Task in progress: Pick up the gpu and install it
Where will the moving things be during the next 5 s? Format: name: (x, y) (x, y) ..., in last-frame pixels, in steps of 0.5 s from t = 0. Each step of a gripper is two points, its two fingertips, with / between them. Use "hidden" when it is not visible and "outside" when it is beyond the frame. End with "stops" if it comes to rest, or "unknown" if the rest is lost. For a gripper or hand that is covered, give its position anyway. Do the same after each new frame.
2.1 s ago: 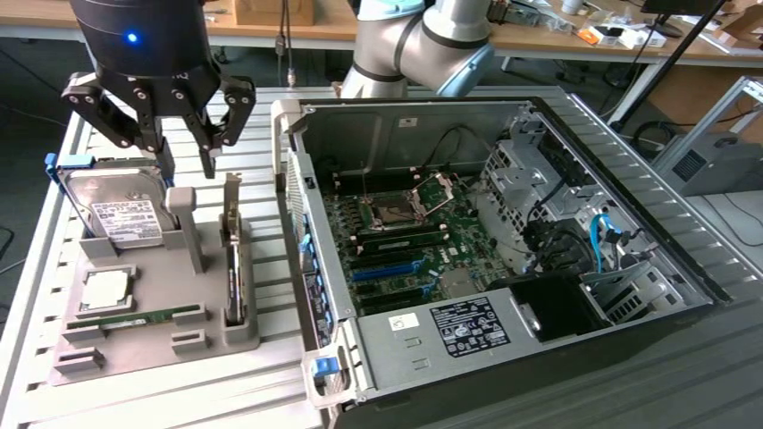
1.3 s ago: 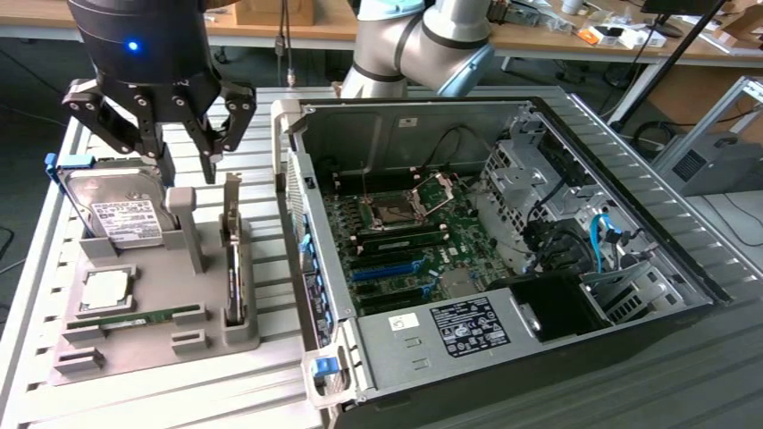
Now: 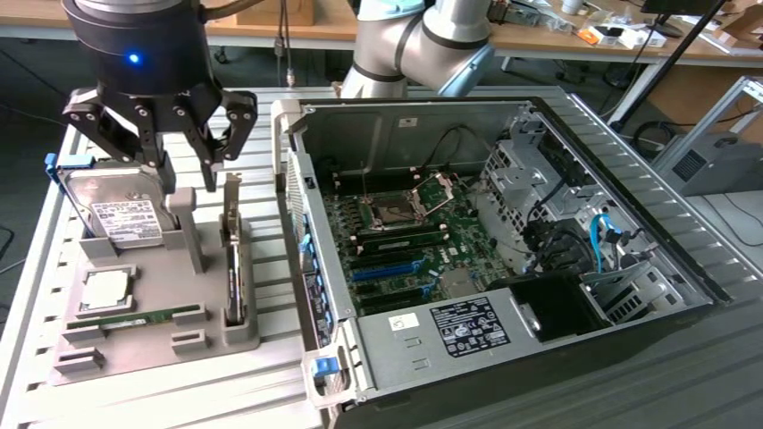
black two-finger gripper: (169, 194)/(211, 191) (169, 197)/(212, 193) (169, 198)/(212, 195) (170, 200)/(212, 197) (170, 203)/(212, 199) (171, 206)/(213, 202) (172, 209)/(213, 206) (173, 213)/(213, 209) (175, 214)/(216, 210) stops

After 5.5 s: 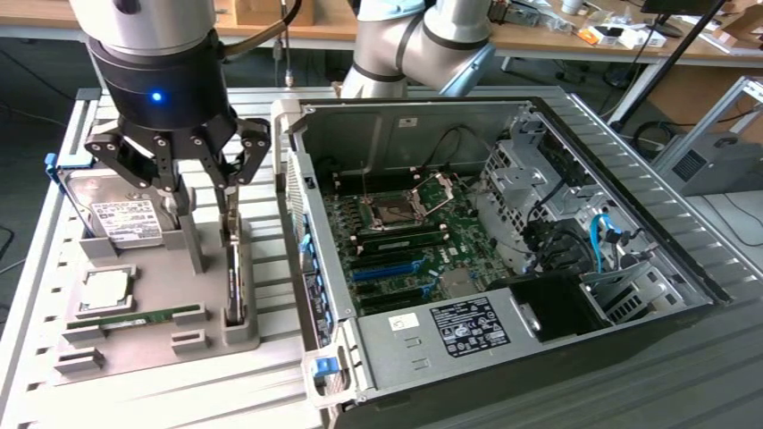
black two-finger gripper: (184, 216)/(224, 212) (186, 216)/(226, 212) (189, 216)/(229, 213) (193, 217)/(232, 213) (194, 218)/(233, 215) (194, 220)/(233, 216) (194, 221)/(234, 218) stops

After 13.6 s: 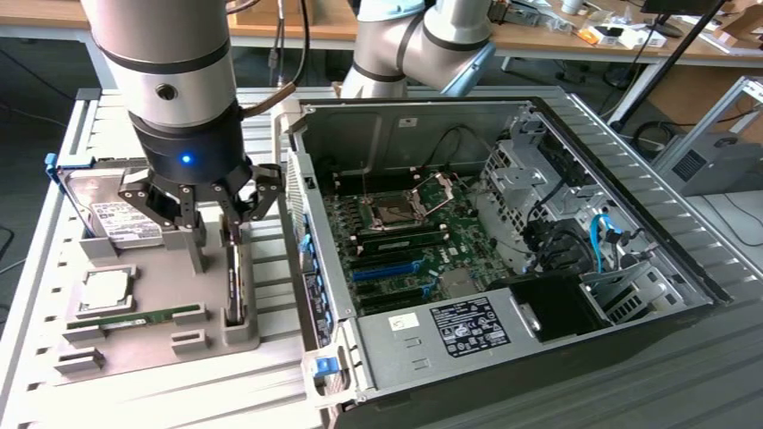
black two-finger gripper: (202, 247)/(238, 243) (203, 249)/(240, 245) (204, 251)/(241, 248) (205, 253)/(242, 250) (206, 255)/(243, 252) (208, 257)/(244, 254) (210, 259)/(246, 256) (211, 261)/(247, 257) (213, 263)/(248, 259) stops

